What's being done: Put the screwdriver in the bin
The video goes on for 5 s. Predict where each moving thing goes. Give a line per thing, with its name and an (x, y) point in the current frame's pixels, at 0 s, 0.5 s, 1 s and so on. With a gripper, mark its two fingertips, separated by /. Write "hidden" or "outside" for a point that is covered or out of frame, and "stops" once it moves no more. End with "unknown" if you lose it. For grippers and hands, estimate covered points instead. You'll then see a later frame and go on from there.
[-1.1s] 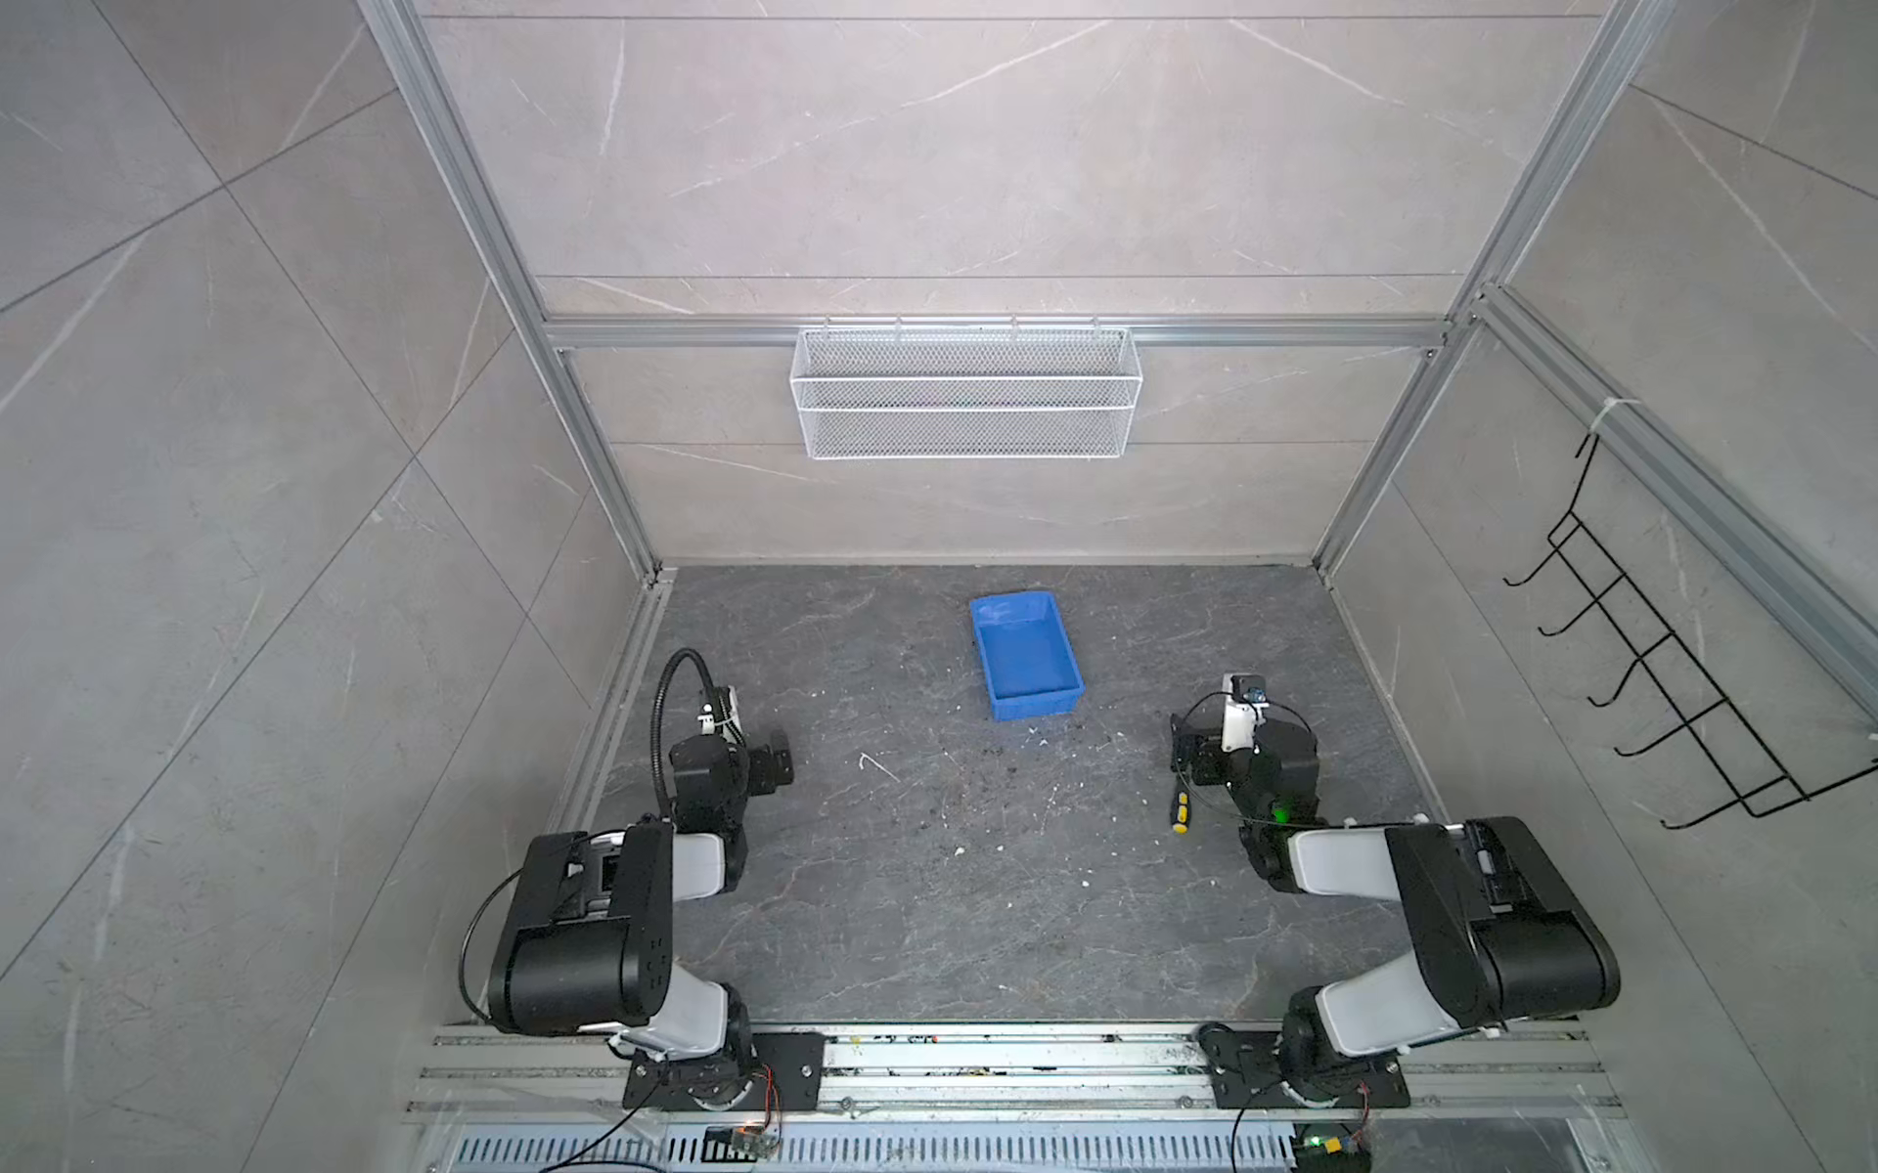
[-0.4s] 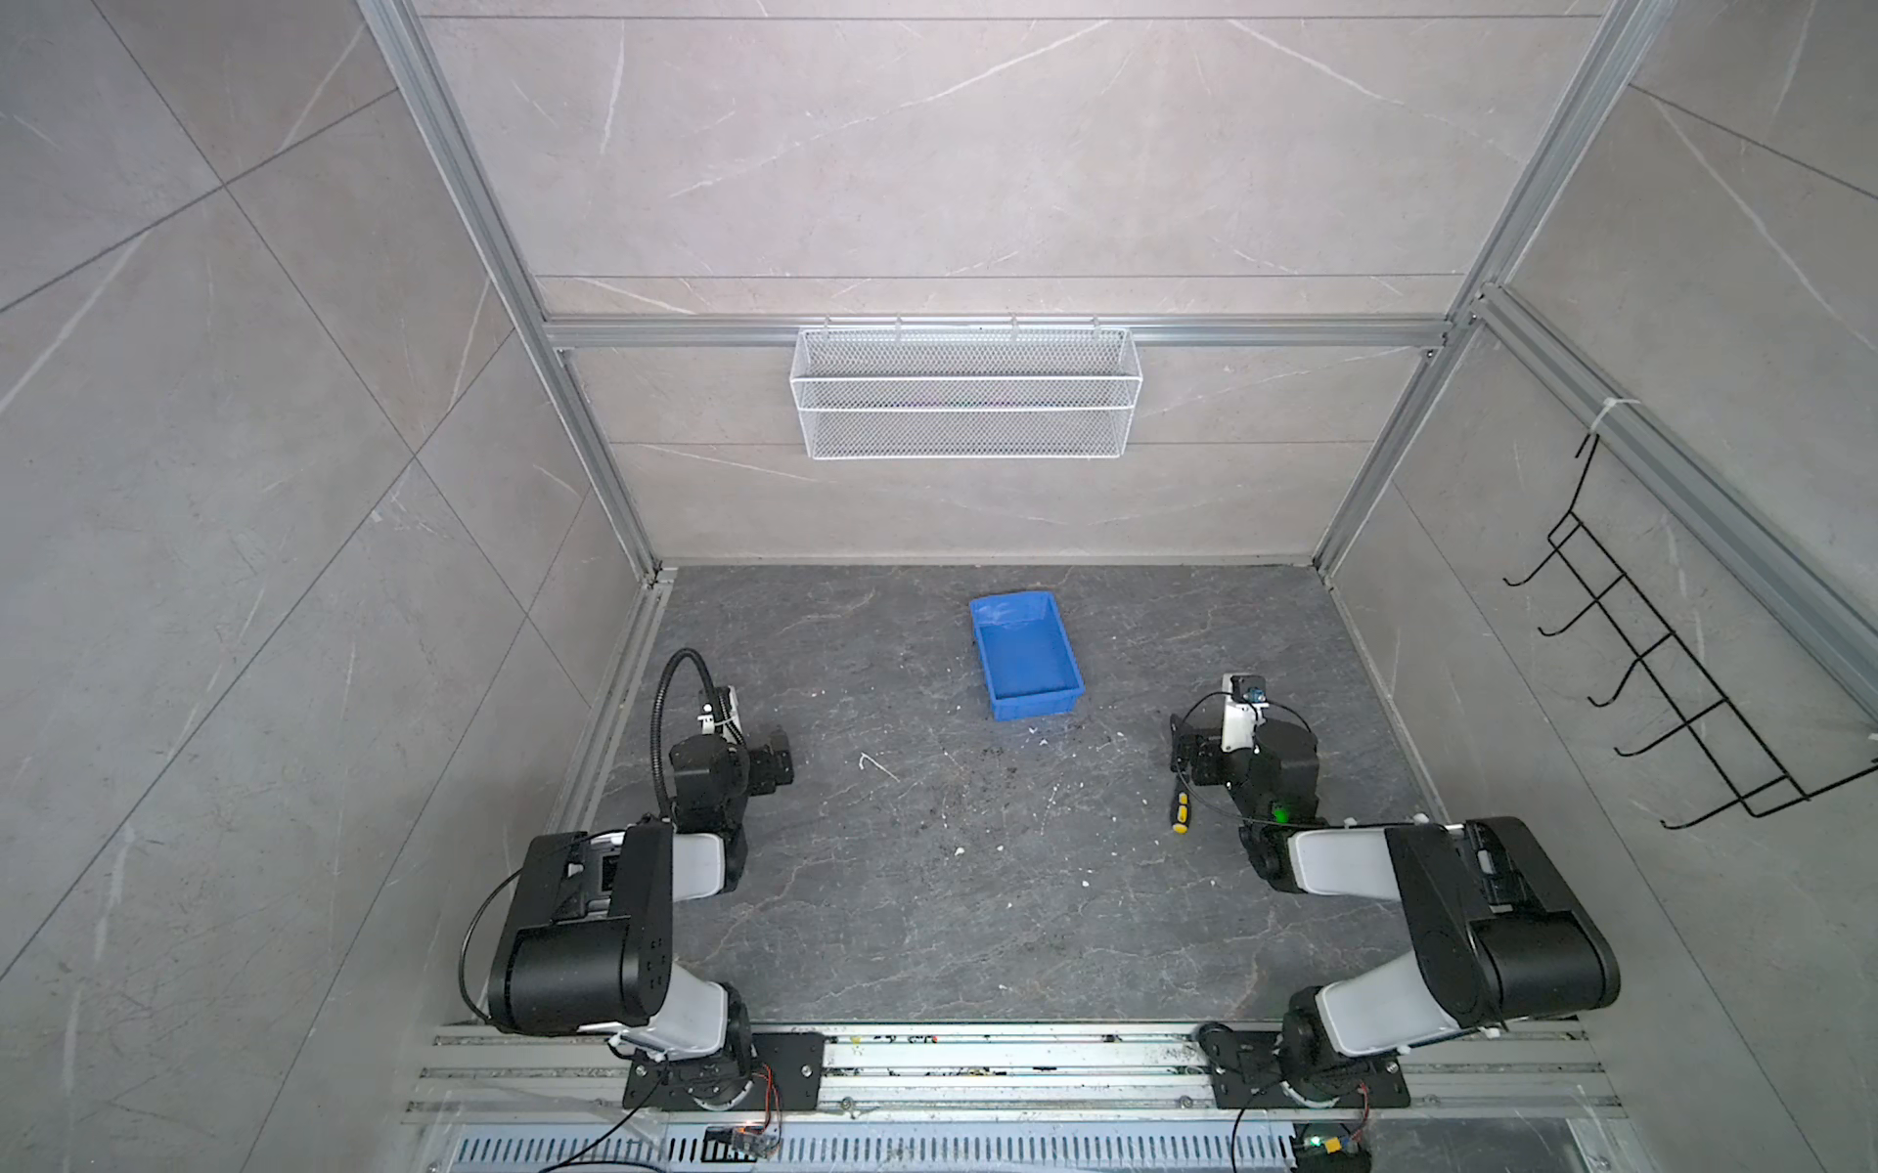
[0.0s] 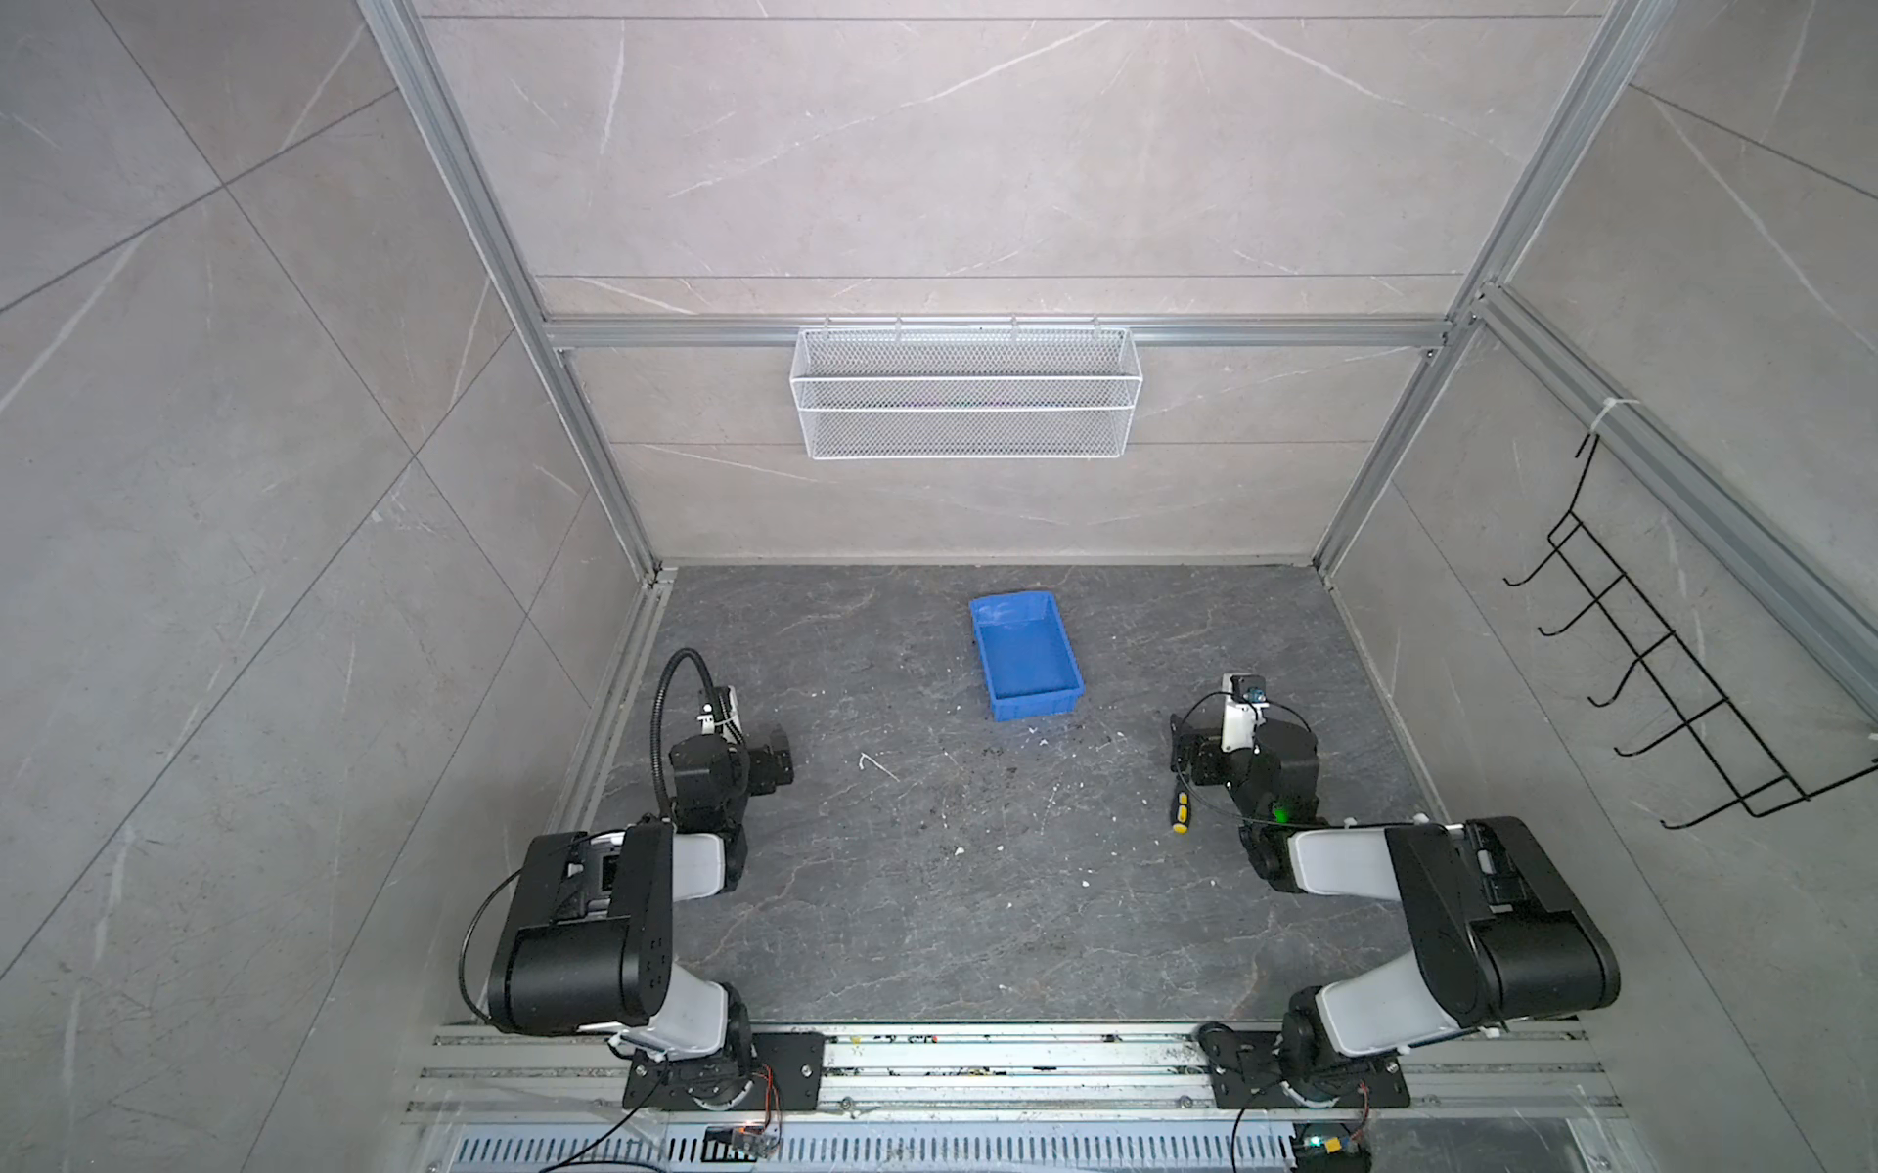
black and yellow screwdriver: (1183, 792) (1183, 792) (1183, 792) (1183, 792) (1183, 792) (1181, 791) (1176, 788) (1170, 780) (1135, 737) (1072, 685) (1032, 656)
left gripper: (784, 733)/(775, 733) (808, 724)/(800, 724) (909, 730)/(900, 726) (1001, 771)/(996, 765) (1024, 808)/(1018, 802) (1024, 825)/(1018, 819) (1021, 827)/(1015, 821) (1015, 822)/(1010, 816) (994, 803)/(988, 797) (966, 781)/(960, 775) (949, 769)/(943, 763)
right gripper: (1171, 716)/(1180, 716) (1182, 709)/(1191, 706) (1198, 708)/(1207, 704) (1195, 746)/(1212, 734) (1160, 792)/(1191, 783) (1153, 806)/(1190, 806) (1165, 806)/(1182, 806) (1158, 798)/(1176, 798) (1124, 755)/(1141, 755) (1060, 700)/(1078, 700) (1020, 671)/(1038, 671)

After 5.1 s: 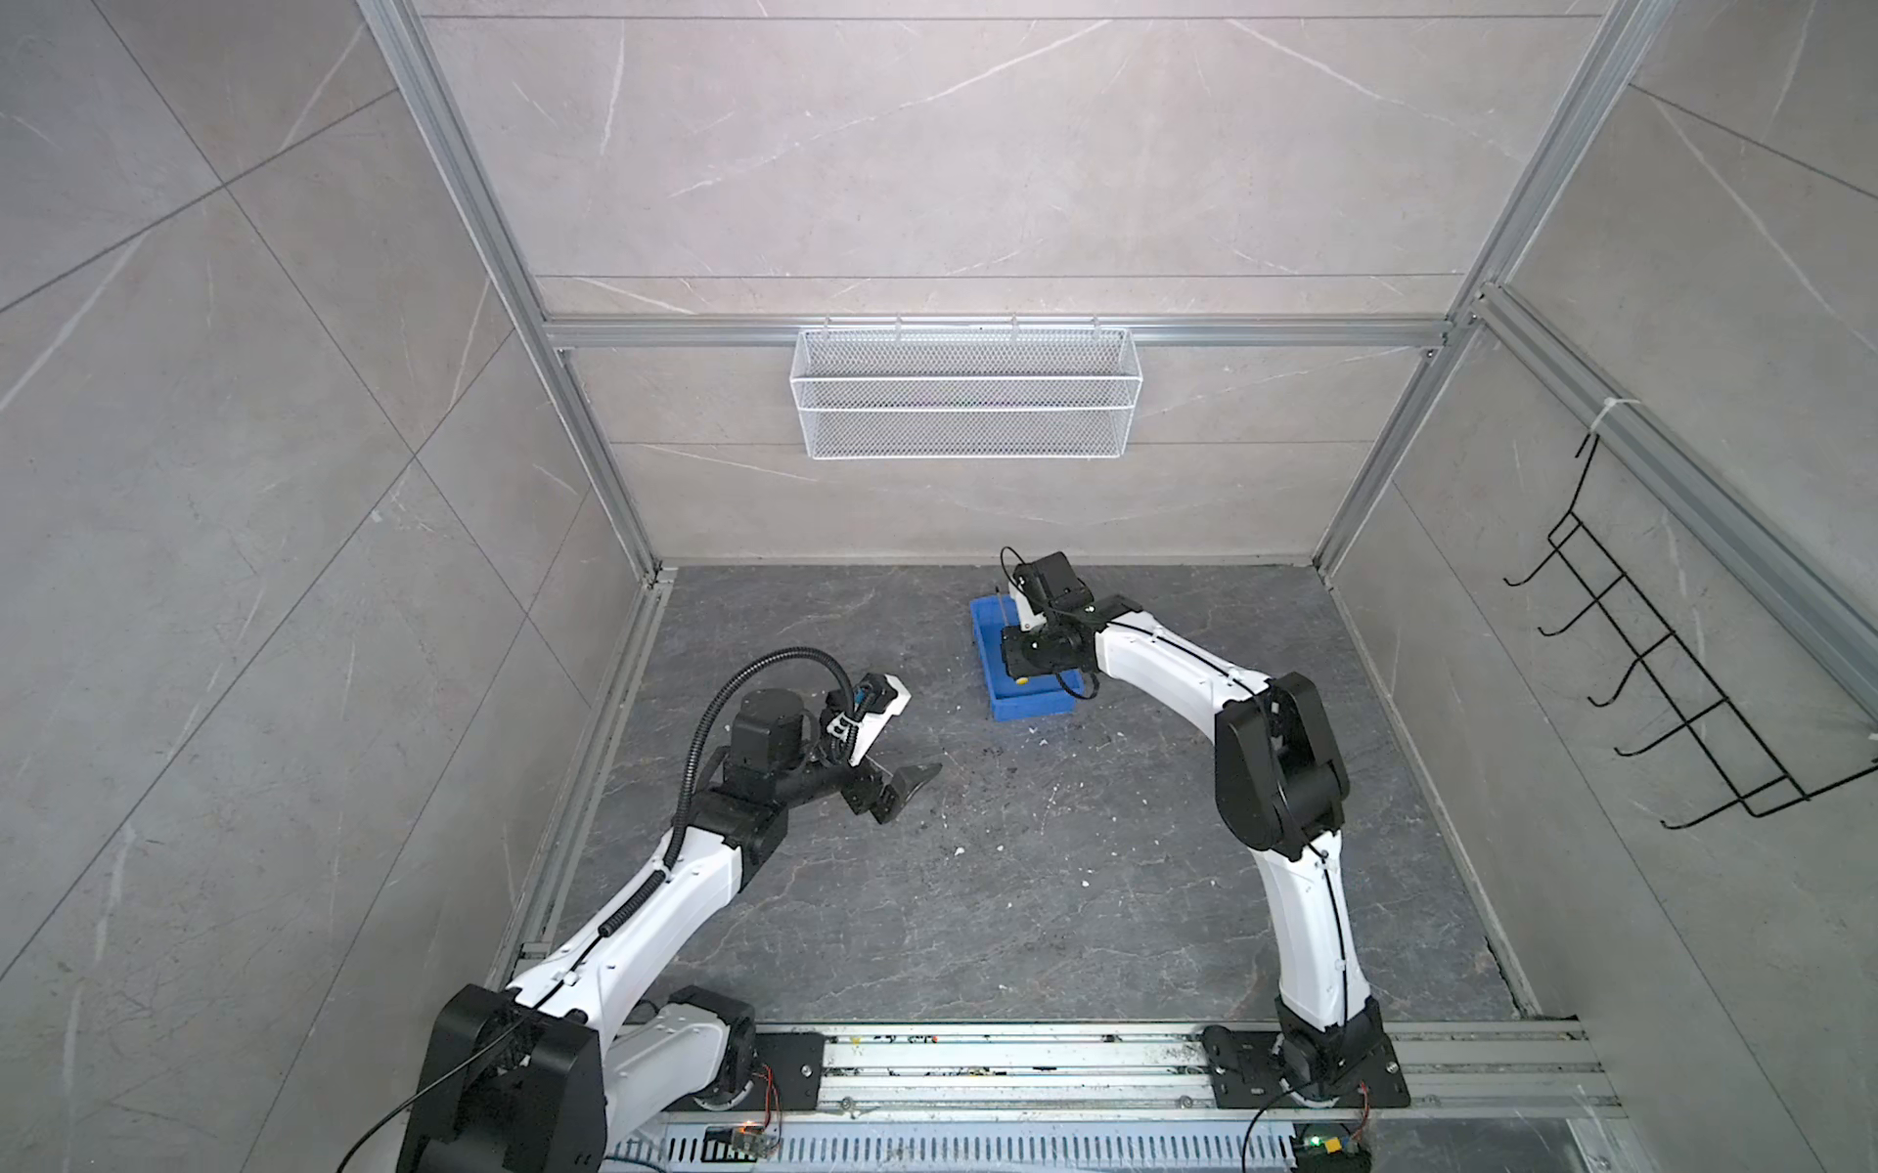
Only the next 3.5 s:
left gripper: (945, 765)/(939, 760) (942, 768)/(936, 762) (940, 766)/(934, 760) (908, 742)/(903, 736) (840, 729)/(832, 728) (799, 735)/(790, 735) stops
right gripper: (1009, 663)/(1027, 663) (1001, 677)/(1018, 677) (996, 677)/(1023, 677) (1007, 663)/(1031, 663) (1075, 697)/(1096, 695) (1150, 740)/(1165, 737) (1174, 741)/(1184, 740) (1171, 728)/(1180, 728)

